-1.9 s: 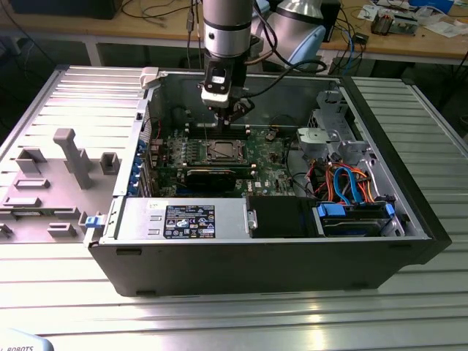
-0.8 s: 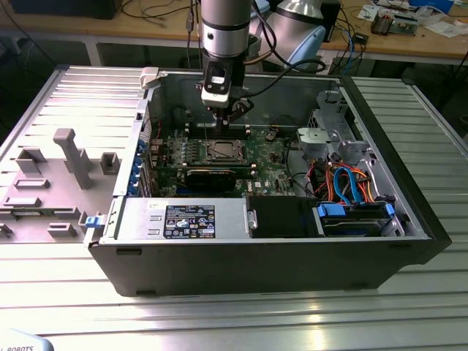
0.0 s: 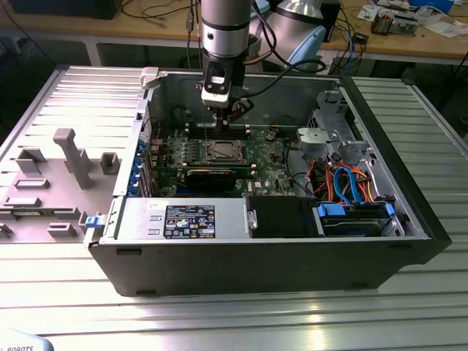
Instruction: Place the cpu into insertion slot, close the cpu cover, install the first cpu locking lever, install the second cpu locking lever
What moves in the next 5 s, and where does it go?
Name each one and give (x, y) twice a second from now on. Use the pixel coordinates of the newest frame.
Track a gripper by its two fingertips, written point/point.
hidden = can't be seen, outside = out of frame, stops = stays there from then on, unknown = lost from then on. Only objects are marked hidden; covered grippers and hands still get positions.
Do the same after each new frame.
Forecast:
gripper: (222, 130)/(222, 130) (222, 130)/(222, 130) (222, 129)/(222, 129) (222, 127)/(222, 127) (219, 127)/(218, 127) (214, 127)/(213, 127) stops

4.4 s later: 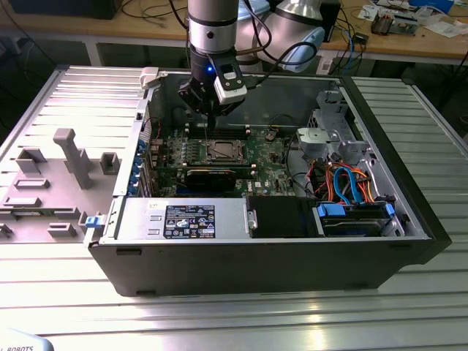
metal cpu locking lever: (205, 132) (205, 132) (205, 132) (205, 132) (205, 132) (205, 132) (205, 132) (206, 132) (207, 131) (214, 132) (220, 132)
gripper: (212, 127)/(212, 127) (212, 127)/(212, 127) (205, 127)/(205, 127) (200, 128)/(200, 127) (200, 128)/(200, 128) (198, 128)/(198, 128) (197, 125)/(197, 125) (197, 120)/(197, 120) (201, 120)/(201, 120) (207, 121)/(207, 121) (207, 121)/(207, 121)

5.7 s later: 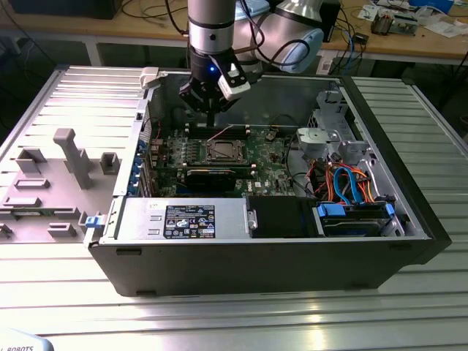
gripper: (211, 124)/(211, 124) (213, 125)/(212, 125) (216, 126)/(216, 126) (217, 128)/(217, 128) (218, 128)/(218, 128) (219, 128)/(219, 128) (221, 128)/(221, 128) (224, 128)/(223, 128) (226, 128)/(226, 128) (228, 130)/(228, 130) (229, 132)/(229, 132)

